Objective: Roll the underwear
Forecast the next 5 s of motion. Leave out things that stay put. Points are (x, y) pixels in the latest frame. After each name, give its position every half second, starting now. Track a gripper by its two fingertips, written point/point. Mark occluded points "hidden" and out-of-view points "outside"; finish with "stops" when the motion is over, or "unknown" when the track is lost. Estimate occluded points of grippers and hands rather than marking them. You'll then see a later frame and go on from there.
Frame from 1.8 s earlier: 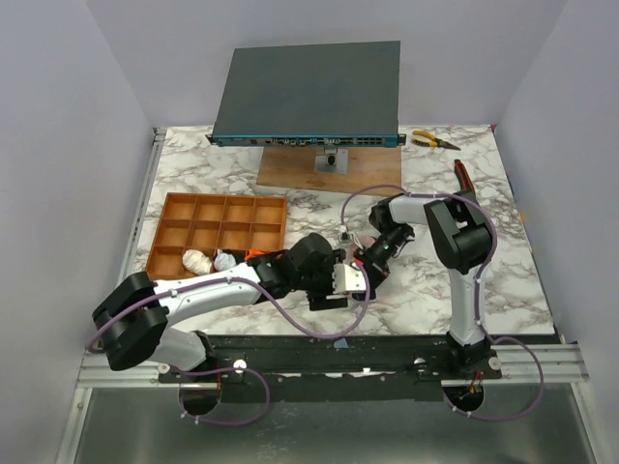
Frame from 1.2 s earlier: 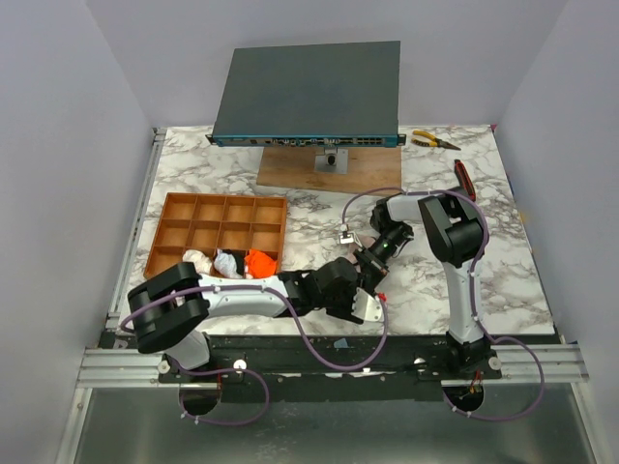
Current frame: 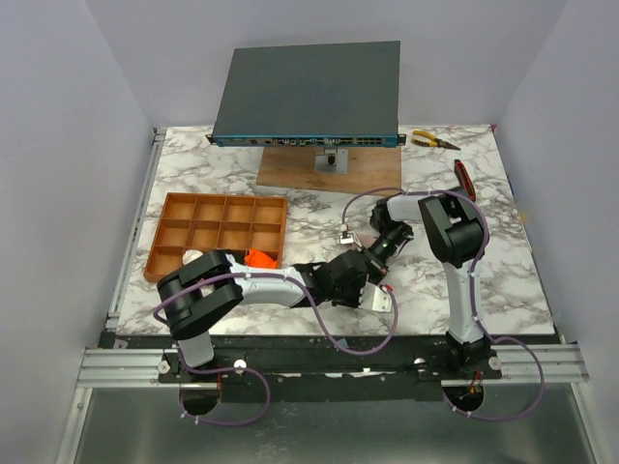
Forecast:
robot's left gripper: (358, 290)/(357, 296) (358, 294)/(358, 296) (357, 296)/(357, 298) (358, 294)/(358, 295) (361, 291)/(361, 291) (359, 289)/(359, 289) (361, 287)/(361, 287) (360, 286)/(360, 287) (360, 287)/(360, 287) (356, 284)/(358, 285) (340, 269)/(348, 272)
robot's right gripper: (363, 297)/(363, 297) (365, 288)/(368, 285) (381, 277)/(386, 271) (396, 263)/(402, 257) (398, 269)/(403, 256) (381, 286)/(384, 267) (372, 297)/(373, 276) (370, 297)/(370, 278) (366, 289)/(366, 282) stops

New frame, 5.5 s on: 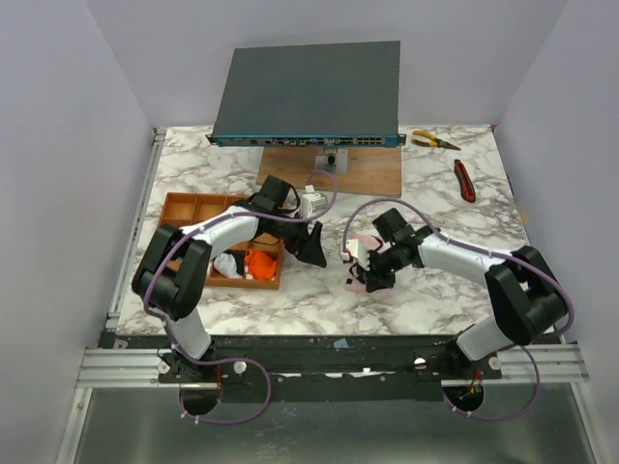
pink underwear: (364, 265) (365, 270) (366, 273) (368, 274) (370, 276) (372, 276) (374, 277) (376, 278) (373, 279) (368, 279) (362, 279)
robot's left gripper: (316, 254)/(326, 264) (323, 258)/(330, 279) (354, 278)/(354, 302) (364, 287)/(363, 304) (367, 295)/(367, 301) (369, 297)/(369, 298) (374, 293)/(374, 294) (369, 295)/(369, 297) (364, 293)/(364, 294) (357, 292)/(357, 293) (353, 293)/(353, 293)
robot's right gripper: (368, 288)/(368, 287) (368, 294)/(368, 293) (372, 302)/(372, 301) (374, 302)/(374, 302) (376, 302)/(375, 301) (378, 300)/(379, 297) (386, 288)/(390, 283) (392, 278)/(398, 270) (407, 262)/(417, 251) (393, 283)/(398, 262) (376, 291)/(377, 267)

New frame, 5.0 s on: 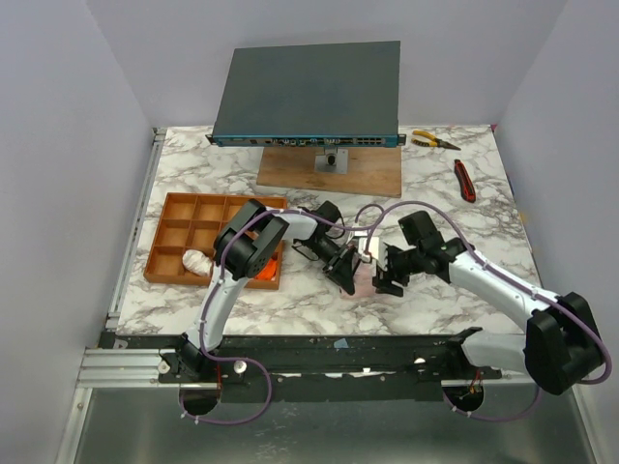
pink underwear: (362, 279) (360, 279) (359, 279) (357, 278) (354, 278) (350, 278) (344, 278) (346, 278) (349, 278) hidden hidden
robot's left gripper: (353, 293)/(354, 293) (353, 292)/(353, 291) (353, 291)/(353, 291) (352, 291)/(353, 291) (345, 283)/(351, 280) (322, 251)/(332, 254) (306, 244)/(317, 259) (329, 270)/(333, 297) (338, 282)/(338, 310) (344, 284)/(342, 307) (346, 295)/(345, 304)
robot's right gripper: (376, 290)/(377, 267) (372, 298)/(371, 276) (367, 299)/(366, 282) (364, 289)/(364, 288) (362, 292)/(362, 291) (362, 296)/(362, 295) (356, 296)/(356, 295) (355, 297)/(355, 296) (354, 301)/(354, 301) stops

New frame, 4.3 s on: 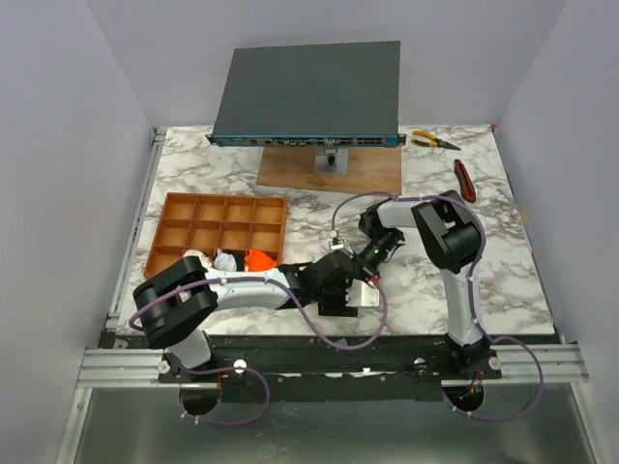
robot's left gripper: (342, 281)/(341, 306) (346, 292)/(344, 307) (346, 296)/(345, 303) (348, 295)/(349, 301) (349, 293)/(349, 299) (351, 290)/(353, 295) (351, 289)/(353, 294) (351, 289)/(352, 294) (351, 289)/(352, 293) (349, 282)/(350, 287) (353, 282)/(355, 287)
robot's right gripper: (355, 304)/(355, 303) (356, 303)/(356, 303) (356, 302)/(357, 302) (362, 297)/(364, 295) (364, 283)/(368, 277) (365, 265)/(370, 257) (364, 266)/(369, 258) (357, 268)/(363, 260) (359, 263)/(363, 259) (367, 260)/(369, 258) (367, 261)/(374, 254)

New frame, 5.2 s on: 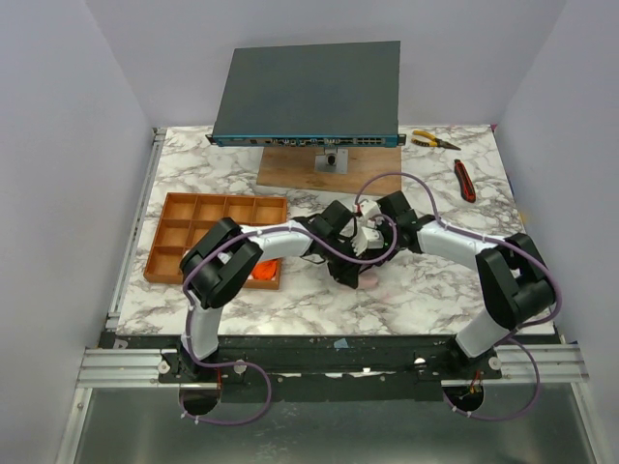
pink underwear: (362, 276) (367, 279) (367, 280) (361, 278) (357, 278) (354, 279) (352, 280) (351, 280) (351, 280) (348, 279) (345, 278)
robot's left gripper: (355, 283)/(356, 287) (360, 284)/(361, 288) (358, 285)/(359, 288) (356, 283)/(357, 286) (353, 285)/(354, 286) (350, 287)/(351, 287) (350, 287)/(352, 287) (349, 288)/(351, 287) (349, 288)/(351, 287) (347, 288)/(349, 287) (338, 281)/(345, 280)
robot's right gripper: (369, 260)/(378, 253) (378, 262)/(391, 252) (393, 253)/(409, 244) (397, 245)/(412, 235) (389, 274)/(396, 256) (371, 288)/(373, 264) (361, 290)/(361, 268) (360, 296)/(360, 274) (359, 290)/(359, 279) (357, 284)/(357, 283) (354, 284)/(354, 282)

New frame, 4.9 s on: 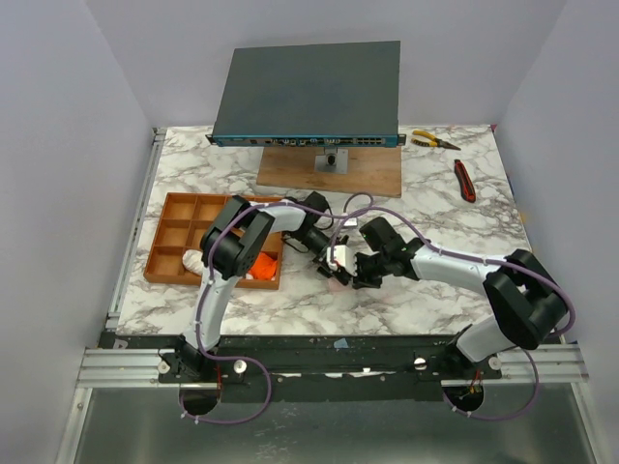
pink underwear: (345, 278) (343, 277) (339, 276) (339, 279) (346, 285) (353, 291) (356, 294) (362, 291) (369, 289) stops
robot's left gripper: (341, 283)/(347, 282) (326, 269)/(337, 271) (310, 248)/(324, 257) (309, 249)/(321, 268) (329, 262)/(336, 290) (339, 281)/(340, 311) (348, 284)/(346, 310) (351, 295)/(351, 297) (354, 294)/(354, 298) (358, 294)/(357, 297) (359, 292)/(359, 295)
robot's right gripper: (355, 284)/(355, 282) (354, 284)/(354, 282) (354, 284)/(354, 283) (350, 287)/(350, 287) (355, 298)/(355, 298) (360, 301)/(360, 301) (363, 303)/(363, 303) (365, 303)/(366, 303) (365, 299)/(369, 299) (372, 291)/(380, 290) (385, 275)/(395, 267)

